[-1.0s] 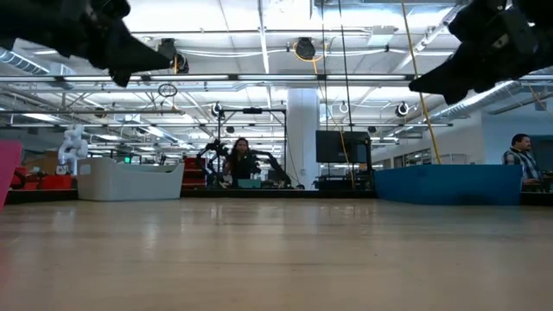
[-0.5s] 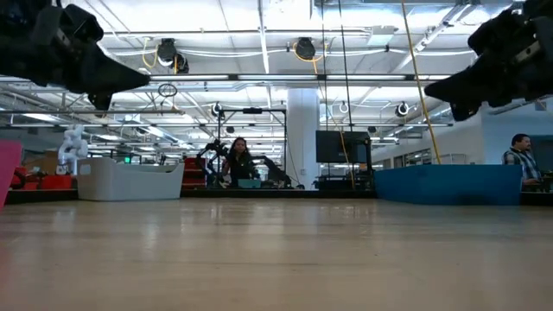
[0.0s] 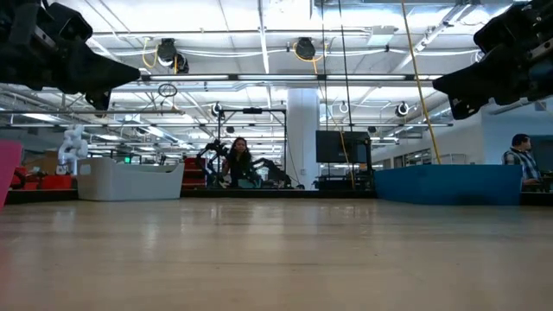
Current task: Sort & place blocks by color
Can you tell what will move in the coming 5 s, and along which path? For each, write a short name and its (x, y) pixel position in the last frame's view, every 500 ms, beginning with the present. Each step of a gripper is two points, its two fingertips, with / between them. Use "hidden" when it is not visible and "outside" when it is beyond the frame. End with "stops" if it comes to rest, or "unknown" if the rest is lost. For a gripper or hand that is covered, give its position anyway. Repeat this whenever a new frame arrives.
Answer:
robot's left gripper: (139, 75)/(139, 74) (135, 85)/(135, 85) (137, 66)/(137, 66) (137, 73)/(137, 73) (142, 84)/(142, 84) (143, 92)/(143, 92) stops
robot's right gripper: (435, 84)/(435, 84) (438, 83)/(438, 83) (440, 79)/(440, 79) (441, 85)/(441, 85) (430, 83)/(430, 83) (435, 97)/(435, 97) (433, 102)/(433, 102) stops

